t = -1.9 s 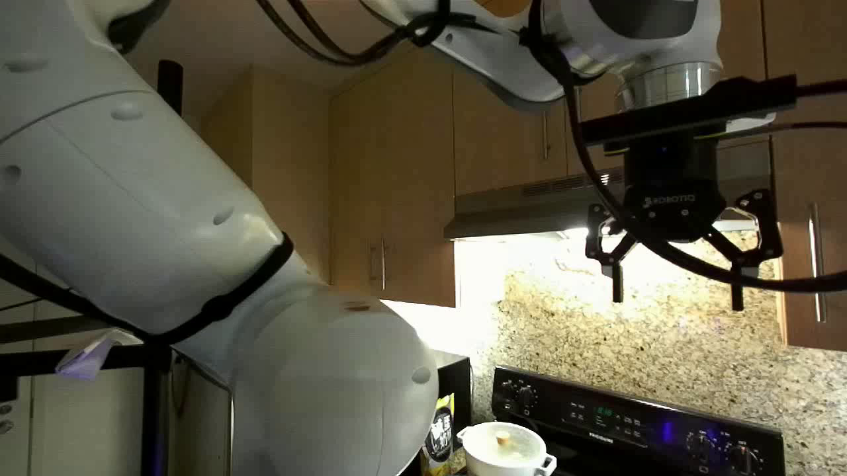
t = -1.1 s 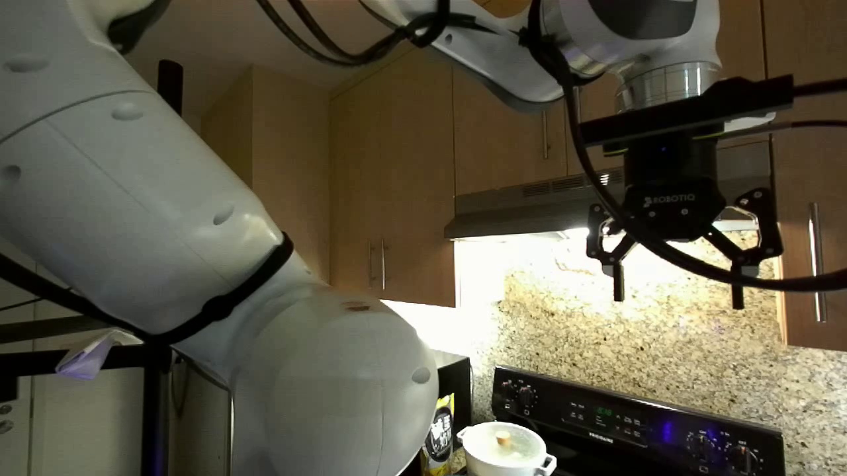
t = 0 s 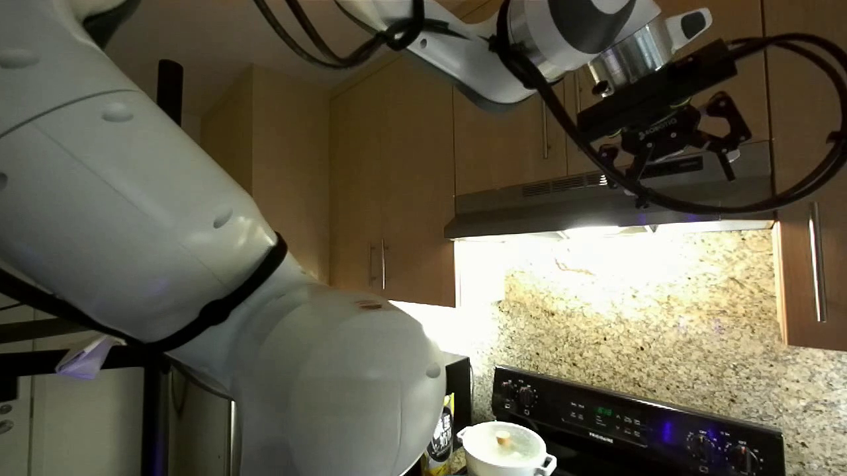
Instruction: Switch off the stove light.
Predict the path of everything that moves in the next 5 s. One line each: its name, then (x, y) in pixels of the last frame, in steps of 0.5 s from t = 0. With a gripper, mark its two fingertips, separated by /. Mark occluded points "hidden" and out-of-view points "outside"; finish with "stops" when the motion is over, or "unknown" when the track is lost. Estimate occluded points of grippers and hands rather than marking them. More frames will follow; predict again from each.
gripper: (730, 182)/(651, 206) (721, 174)/(647, 198) (696, 172)/(628, 190) (663, 152)/(607, 167) (648, 160)/(599, 169) (650, 161)/(602, 169) (658, 157)/(609, 166) (686, 148)/(635, 159) (692, 167)/(642, 177) (694, 161)/(646, 170) (709, 150)/(659, 161)

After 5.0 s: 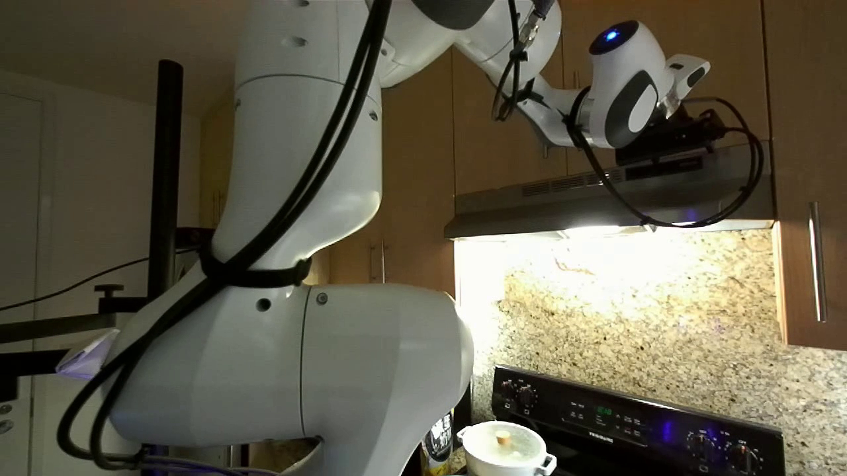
gripper: (709, 150)/(659, 161) (708, 161)/(659, 171) (716, 161)/(666, 171) (711, 164)/(663, 173) (714, 170)/(665, 176) (716, 172)/(667, 175) (717, 174)/(668, 175) (750, 160)/(697, 162) (757, 162)/(703, 165) (754, 146)/(698, 157) (725, 153)/(670, 165)

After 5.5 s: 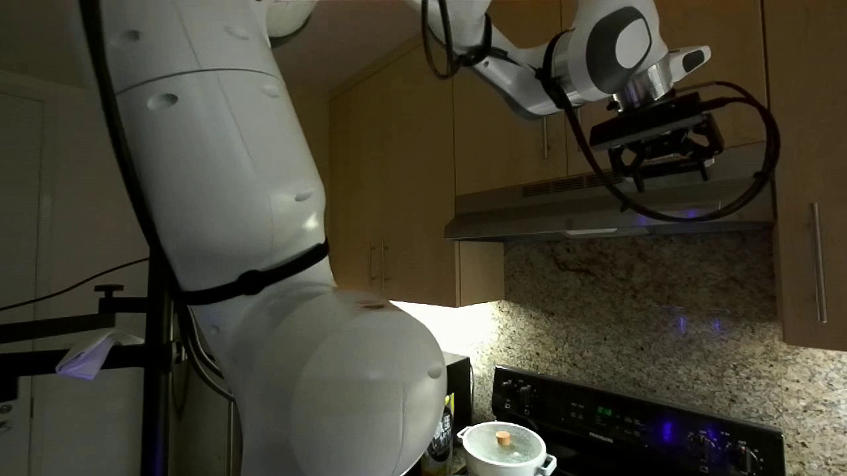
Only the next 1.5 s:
gripper: (705, 178)/(646, 189) (670, 245)/(607, 246) (695, 309)/(621, 305) (691, 345)/(613, 334)

